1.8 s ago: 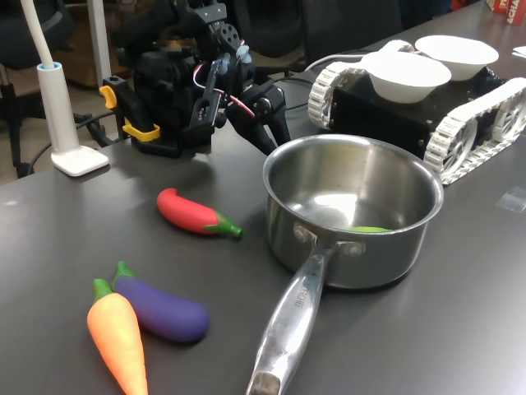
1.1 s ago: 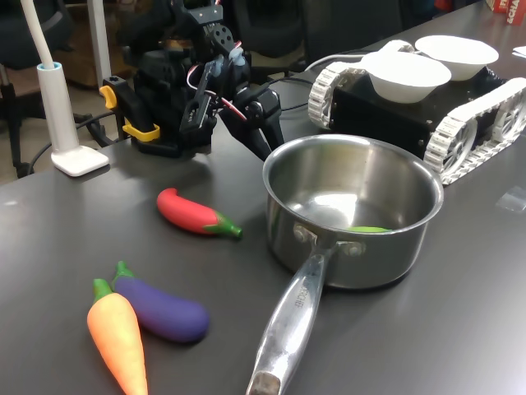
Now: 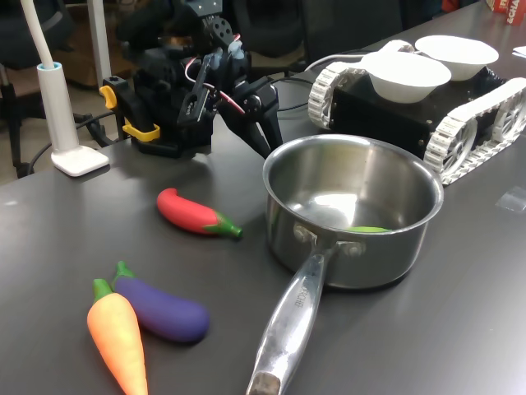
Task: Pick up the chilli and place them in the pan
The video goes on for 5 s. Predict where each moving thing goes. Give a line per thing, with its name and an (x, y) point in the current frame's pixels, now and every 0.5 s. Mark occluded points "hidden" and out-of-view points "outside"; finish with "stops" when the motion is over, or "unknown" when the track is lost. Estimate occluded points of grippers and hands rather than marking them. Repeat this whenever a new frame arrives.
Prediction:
robot's right gripper: (281, 155) (271, 150) (270, 113) (258, 97) (237, 103) (226, 118) (218, 126) (210, 159) (201, 189) (193, 196) (193, 198)

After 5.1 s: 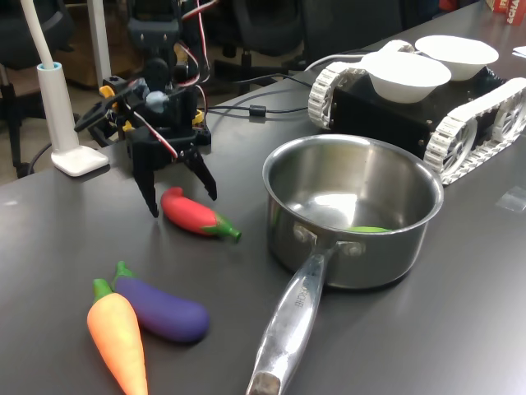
red chilli pepper: (196, 216) (191, 217) (185, 218) (211, 180) (242, 114) (274, 71) (306, 65) (325, 101) (334, 133) (348, 151) (341, 185)
robot's right gripper: (190, 201) (184, 215) (174, 212) (207, 186) (238, 133) (277, 77) (321, 38) (332, 104) (336, 136) (351, 155) (362, 132)

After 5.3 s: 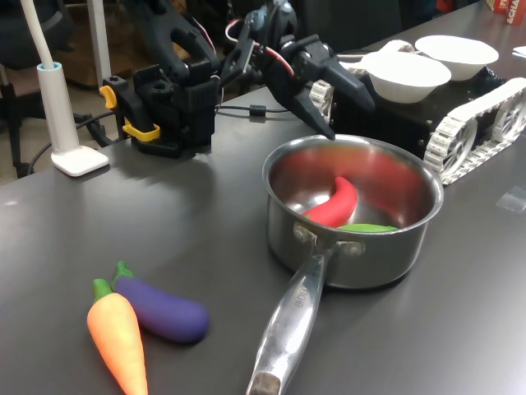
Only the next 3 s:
robot's right gripper: (356, 109) (340, 60) (305, 52) (295, 55) (291, 118) (286, 161) (287, 160)

